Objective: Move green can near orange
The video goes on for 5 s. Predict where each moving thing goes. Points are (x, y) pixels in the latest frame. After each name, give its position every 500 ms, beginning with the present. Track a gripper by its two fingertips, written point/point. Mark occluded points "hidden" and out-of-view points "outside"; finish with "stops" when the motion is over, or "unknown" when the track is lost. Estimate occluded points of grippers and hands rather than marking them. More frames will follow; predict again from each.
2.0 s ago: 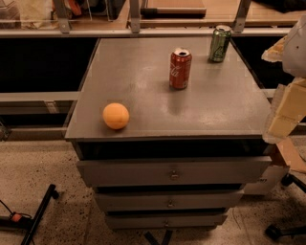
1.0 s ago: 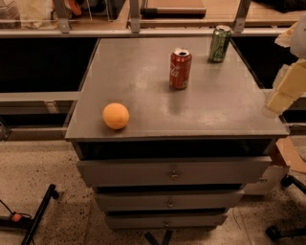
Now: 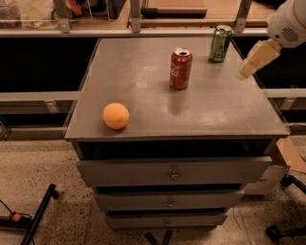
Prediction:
green soda can: (220, 44) (220, 44) (220, 44) (220, 44) (220, 44) (220, 44) (220, 44) (220, 44) (221, 43) (221, 41) (223, 37)
robot gripper: (240, 76)/(267, 21) (232, 67)/(260, 27) (227, 66)/(250, 30) (219, 59)/(239, 31) (214, 56)/(231, 32) (209, 53)/(224, 32) (204, 50)/(219, 32) (202, 49)/(217, 33) (206, 48)/(218, 35) (209, 45)/(219, 34) (211, 39)/(221, 30)

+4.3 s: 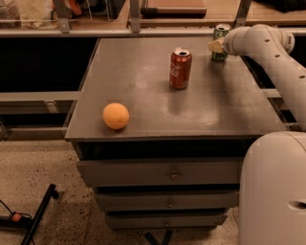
green soda can: (221, 43) (223, 38) (224, 34) (226, 28) (225, 19) (220, 21) (214, 23) (211, 25) (204, 26) (195, 32) (185, 50)
robot gripper: (209, 46)/(219, 36) (210, 41)/(220, 31) (212, 36)/(221, 27) (212, 29)/(222, 21) (211, 21)/(221, 11) (205, 24)/(215, 12) (199, 28)/(208, 13) (196, 29)/(206, 14) (189, 31)/(199, 15) (181, 38)/(190, 21) (172, 57)/(180, 37)

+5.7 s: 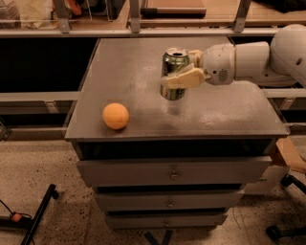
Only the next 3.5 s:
green soda can: (175, 74) (168, 83) (161, 90) (157, 94) (153, 96) (151, 99) (149, 99) (150, 101)
robot gripper: (162, 82)/(169, 61) (156, 92)/(162, 70) (151, 100)/(155, 78) (147, 105)/(151, 82) (143, 107)/(147, 84) (141, 109)/(144, 87) (139, 108)/(142, 87) (146, 120)/(146, 74)

